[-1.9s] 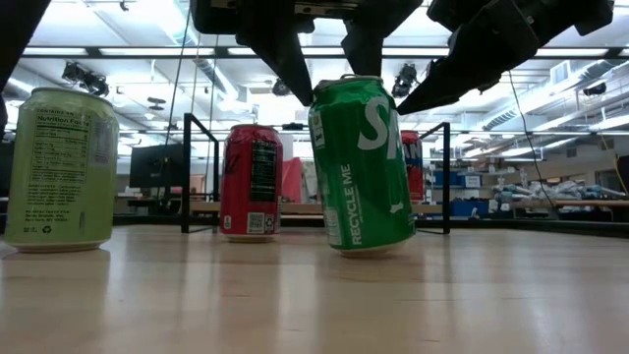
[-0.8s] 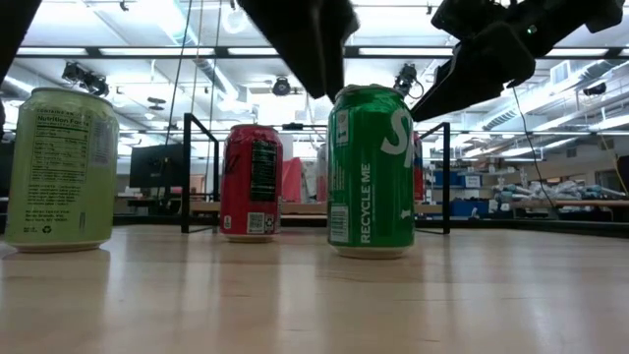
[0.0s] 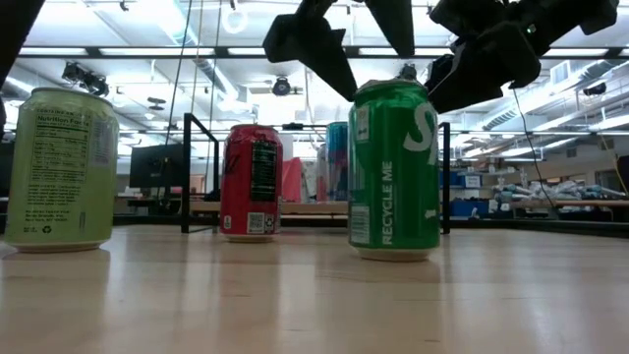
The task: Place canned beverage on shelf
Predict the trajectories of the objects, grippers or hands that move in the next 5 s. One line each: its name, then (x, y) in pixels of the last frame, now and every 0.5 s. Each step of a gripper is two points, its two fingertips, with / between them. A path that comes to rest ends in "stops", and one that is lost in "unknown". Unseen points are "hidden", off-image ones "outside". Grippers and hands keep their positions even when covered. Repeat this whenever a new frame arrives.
green Sprite can: (394, 171) (394, 171) (394, 171) (386, 172) (381, 172) (369, 157) (389, 170) (403, 184) (383, 184) (370, 184) (368, 184)
robot's left gripper: (356, 98)/(407, 54) (376, 83)/(430, 42) (397, 93)/(448, 69) (389, 113)/(442, 93) (377, 123)/(416, 114) (381, 121)/(394, 113) (373, 107)/(379, 96) (384, 81)/(390, 68) (402, 94)/(407, 83) (354, 32)/(352, 19) (301, 38)/(294, 32)
robot's right gripper: (412, 116)/(400, 116) (420, 129)/(405, 127) (421, 130)/(406, 128) (425, 132)/(409, 131) (425, 132)/(409, 131) (425, 132)/(409, 131) (428, 135)/(411, 134) (429, 134)/(411, 136) (398, 152)/(387, 155) (381, 161)/(371, 165) (353, 136)/(349, 149)

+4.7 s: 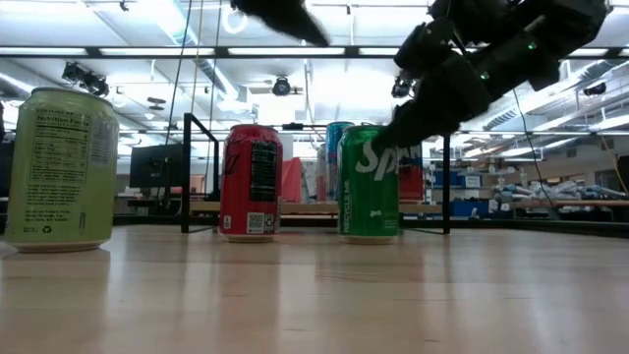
green Sprite can: (369, 184) (368, 184) (368, 184) (367, 167) (358, 143) (334, 114) (304, 101) (269, 111) (276, 130) (282, 149) (286, 163)
robot's left gripper: (329, 43)/(324, 38) (285, 19)/(278, 10) (270, 10)/outside (269, 25)/(262, 10) (267, 32)/(259, 18) (267, 34)/(260, 22) (266, 40)/(260, 29) (250, 56)/(244, 44) (229, 65)/(220, 51) (230, 65)/(222, 51) (233, 63)/(225, 48)
robot's right gripper: (374, 146)/(364, 153) (349, 134)/(347, 148) (351, 173)/(348, 179) (348, 155)/(345, 160) (342, 132)/(332, 122) (326, 112)/(319, 110) (291, 69)/(295, 75) (251, 91)/(262, 97) (259, 121)/(270, 126) (266, 148)/(275, 151) (272, 150)/(280, 153)

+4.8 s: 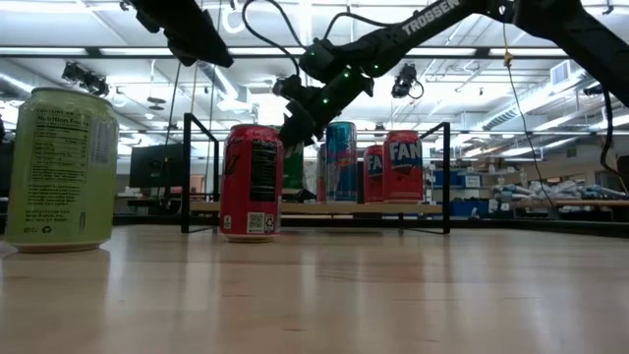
robot's left gripper: (232, 64)/(224, 49) (235, 61)/(227, 46) (234, 61)/(227, 47) (234, 61)/(227, 47) (234, 61)/(227, 46) (232, 63)/(225, 49) (232, 64)/(224, 49) (250, 112)/(240, 100) (268, 123)/(253, 111) (270, 142)/(251, 131) (258, 148)/(272, 132)
robot's right gripper: (269, 149)/(277, 151) (268, 160)/(276, 163) (270, 159)/(280, 163) (270, 158)/(283, 161) (269, 156)/(289, 160) (271, 139)/(291, 143) (272, 100)/(283, 109) (304, 75)/(310, 84) (330, 112)/(331, 117) (338, 127)/(339, 134) (342, 131)/(342, 139)

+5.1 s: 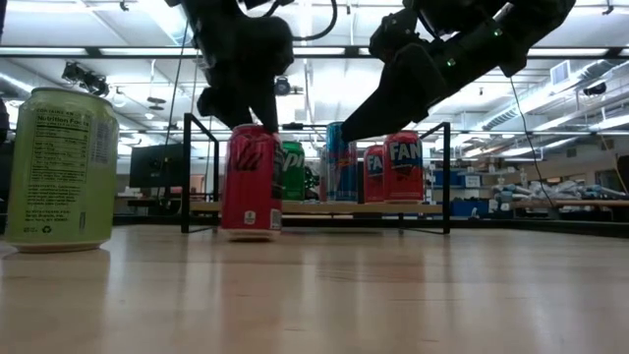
red Coca-Cola can: (253, 182) (253, 183) (254, 183) (255, 183) (258, 183) (265, 183) (271, 183) (273, 183) (275, 180) (280, 163) (284, 147)
robot's left gripper: (257, 149)/(275, 134) (262, 148)/(281, 128) (289, 114)/(275, 95) (274, 129)/(239, 121) (274, 147)/(238, 138) (264, 150)/(258, 133) (269, 150)/(272, 129) (282, 146)/(281, 122) (281, 165)/(277, 147) (283, 164)/(282, 152) (284, 140)/(288, 124)
robot's right gripper: (341, 130)/(342, 139) (342, 128)/(342, 138) (342, 128)/(341, 138) (342, 128)/(341, 138) (342, 128)/(342, 138) (343, 129)/(342, 139) (343, 130)/(343, 140) (343, 130)/(343, 140) (344, 130)/(343, 141) (373, 145)/(367, 153) (390, 148)/(382, 155)

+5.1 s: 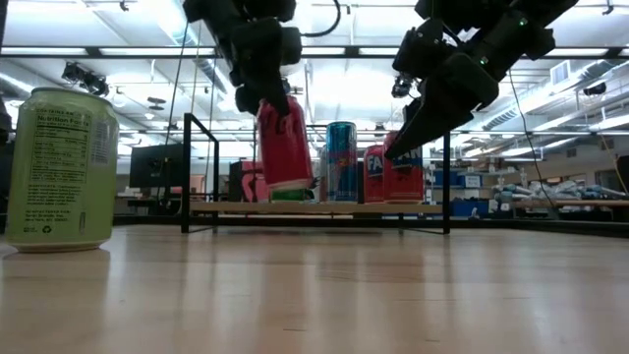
red Coca-Cola can: (285, 144) (289, 149) (293, 147) (292, 165) stops
robot's left gripper: (283, 132)/(288, 115) (287, 133)/(296, 122) (290, 136)/(298, 123) (292, 155)/(300, 144) (295, 155)/(301, 145) (296, 138)/(302, 130) (289, 78)/(288, 59) (216, 72)/(195, 23) (143, 98)/(101, 68) (146, 89)/(99, 58) (101, 135)/(45, 110)
robot's right gripper: (393, 151)/(385, 158) (384, 143)/(377, 151) (376, 134)/(370, 144) (379, 137)/(372, 146) (380, 136)/(372, 146) (380, 132)/(371, 143) (383, 129)/(373, 142) (385, 121)/(374, 136) (385, 115)/(372, 131) (387, 114)/(374, 131) (383, 109)/(370, 127)

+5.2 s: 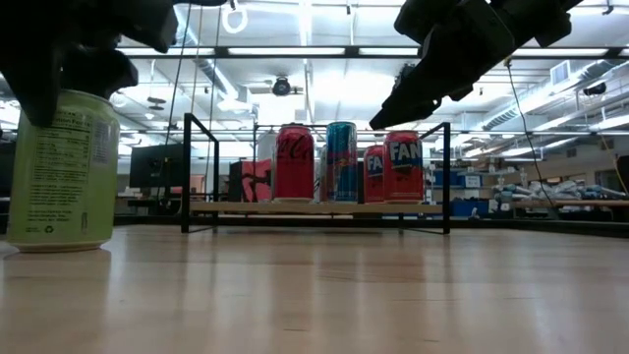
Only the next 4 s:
light green calamansi can: (64, 171) (119, 174) (141, 178) (141, 178) (141, 178) (143, 178) (167, 175) (175, 178) (176, 179)
robot's left gripper: (87, 144)/(41, 126) (102, 146)/(125, 138) (127, 150)/(157, 139) (155, 151)/(115, 141) (178, 147)/(112, 143) (169, 146)/(129, 141) (158, 149)/(176, 136) (172, 149)/(189, 131) (202, 142)/(154, 139)

